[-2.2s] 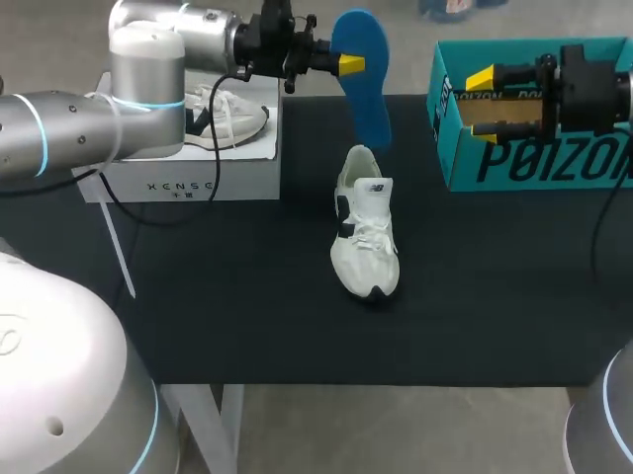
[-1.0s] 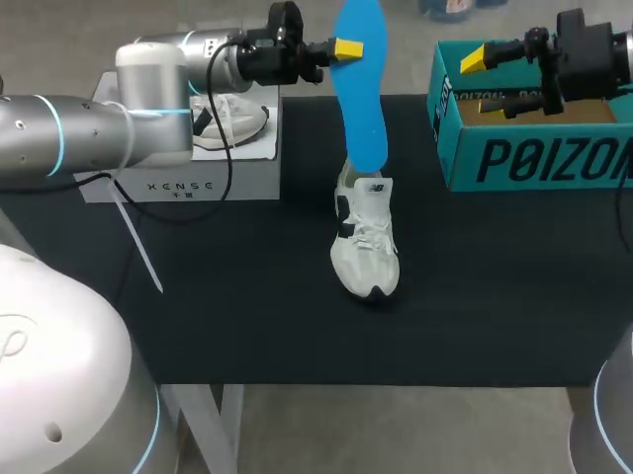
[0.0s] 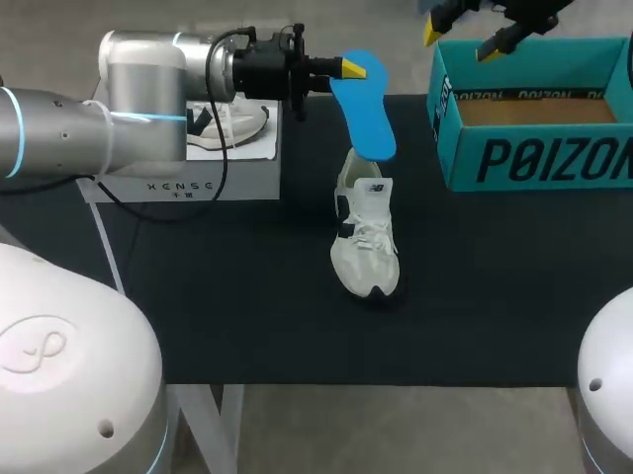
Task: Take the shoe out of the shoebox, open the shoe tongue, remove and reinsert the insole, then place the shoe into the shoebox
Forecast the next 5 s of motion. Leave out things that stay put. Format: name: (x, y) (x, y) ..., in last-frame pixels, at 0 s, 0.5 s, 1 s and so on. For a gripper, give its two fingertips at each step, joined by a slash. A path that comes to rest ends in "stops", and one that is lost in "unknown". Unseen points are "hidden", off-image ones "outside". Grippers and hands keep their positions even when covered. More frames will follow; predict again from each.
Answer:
blue and black insole: (365, 103) (379, 115) (382, 117) (383, 118) (384, 118) (378, 106) (371, 100) (364, 101) (357, 100) (355, 97) (355, 95)
robot's left gripper: (364, 79)/(364, 76) (380, 89)/(380, 87) (383, 90)/(383, 87) (383, 90)/(383, 88) (384, 92)/(385, 89) (376, 73)/(376, 71) (371, 72)/(371, 70) (367, 73)/(367, 70) (358, 72)/(358, 69) stops
robot's right gripper: (428, 43)/(475, 58) (382, 56)/(440, 57) (355, 66)/(415, 57) (352, 52)/(412, 55) (355, 56)/(415, 61) (357, 61)/(417, 66) (364, 43)/(423, 50) (386, 47)/(442, 58) (421, 24)/(465, 57) (431, 22)/(457, 70) (439, 17)/(453, 70)

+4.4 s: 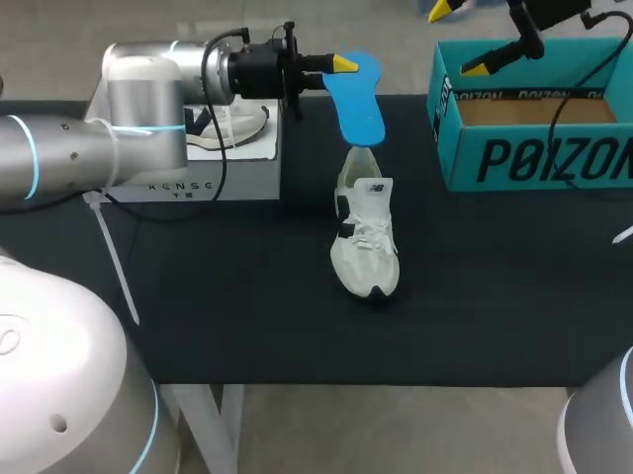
blue and black insole: (355, 97) (355, 95) (355, 94) (355, 93) (354, 95) (354, 84) (358, 73) (365, 61) (372, 58) (379, 54) (386, 50)
robot's left gripper: (357, 74)/(357, 71) (357, 70)/(357, 67) (356, 69)/(356, 67) (357, 67)/(357, 64) (357, 67)/(357, 64) (359, 56)/(359, 54) (365, 48)/(365, 47) (371, 46)/(371, 46) (372, 53)/(372, 55) (374, 41)/(374, 44) (384, 49)/(384, 52)
robot's right gripper: (428, 22)/(458, 69) (437, 23)/(455, 74) (445, 26)/(447, 73) stops

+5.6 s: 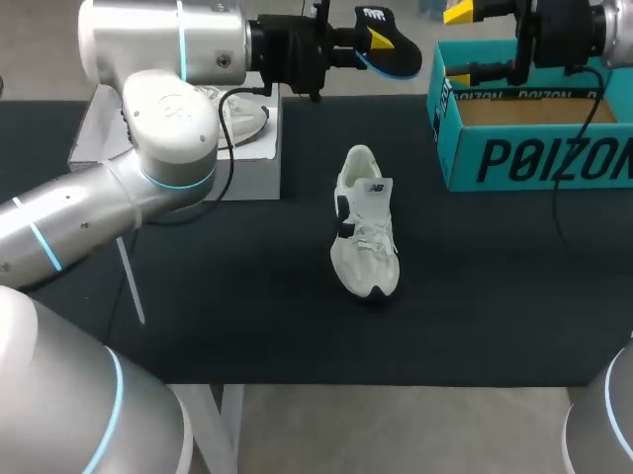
blue and black insole: (388, 45) (398, 34) (404, 35) (405, 33) (405, 29) (409, 22) (415, 14) (415, 14) (412, 11) (408, 11) (405, 8)
robot's left gripper: (390, 50)/(389, 53) (403, 41)/(402, 44) (407, 44)/(406, 47) (408, 42)/(407, 45) (409, 40)/(408, 43) (390, 6)/(386, 51) outside/(342, 52) (312, 25)/(306, 80) (284, 54)/(279, 111) stops
robot's right gripper: (444, 22)/(444, 70) (424, 15)/(424, 63) (419, 31)/(419, 45) (417, 35)/(417, 42) (414, 39)/(414, 42) (423, 33)/(423, 36) (429, 21)/(430, 23) (430, 22)/(431, 24) (425, 22)/(425, 23) (422, 22)/(423, 24) (420, 16)/(421, 18)

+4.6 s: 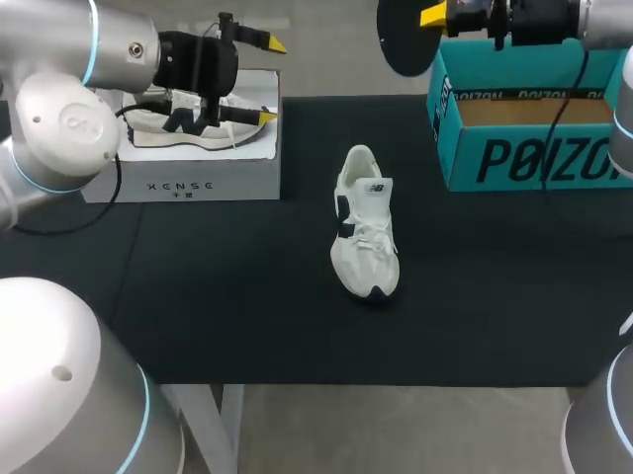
blue and black insole: (407, 12) (405, 8) (402, 9) (393, 13) (380, 25) (373, 44) (366, 67) (364, 81) (368, 83) (371, 95) (368, 118)
robot's right gripper: (421, 21)/(421, 23) (420, 17)/(420, 18) (415, 18)/(415, 20) (408, 23)/(409, 23) (393, 50)/(393, 50) (392, 54)/(393, 54) (380, 96)/(381, 96) (374, 114)/(375, 114) (374, 114)/(375, 114) (378, 127)/(379, 127) (375, 147)/(375, 146)

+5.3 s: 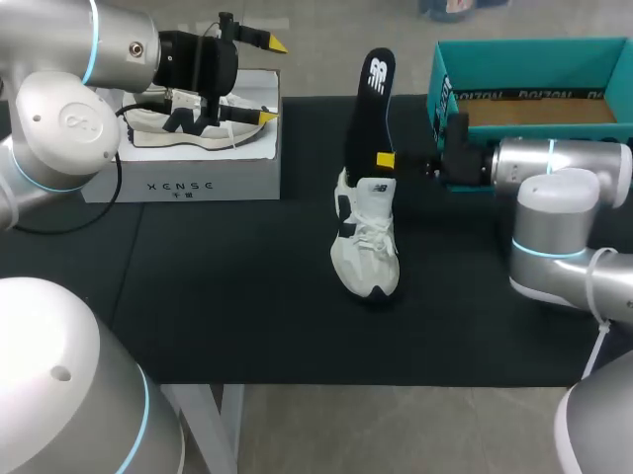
blue and black insole: (370, 131) (369, 147) (367, 155) (368, 157) (369, 165) (366, 163) (366, 167) (366, 184) (366, 185) (365, 188) (365, 201)
robot's right gripper: (378, 159)/(378, 158) (377, 175)/(378, 175) (378, 182)/(380, 182) (381, 174)/(383, 174) (380, 189)/(381, 189) (380, 168)/(385, 166) (381, 165)/(381, 165) (380, 194)/(380, 194) (380, 172)/(386, 171) (380, 166)/(381, 165) (379, 190)/(379, 189)

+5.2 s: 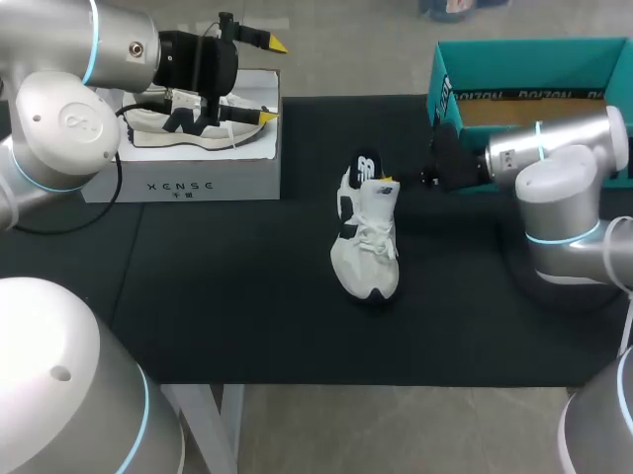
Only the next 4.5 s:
blue and black insole: (365, 206) (364, 207) (364, 213) (364, 218) (364, 223) (365, 222) (365, 225) stops
robot's right gripper: (379, 189)/(380, 189) (376, 171)/(382, 170) (375, 165)/(379, 165) (374, 179)/(374, 179) (372, 191)/(372, 191) (365, 185)/(375, 182) (363, 174)/(383, 168) (366, 152)/(397, 149) (364, 162)/(391, 157) (363, 164)/(365, 164)

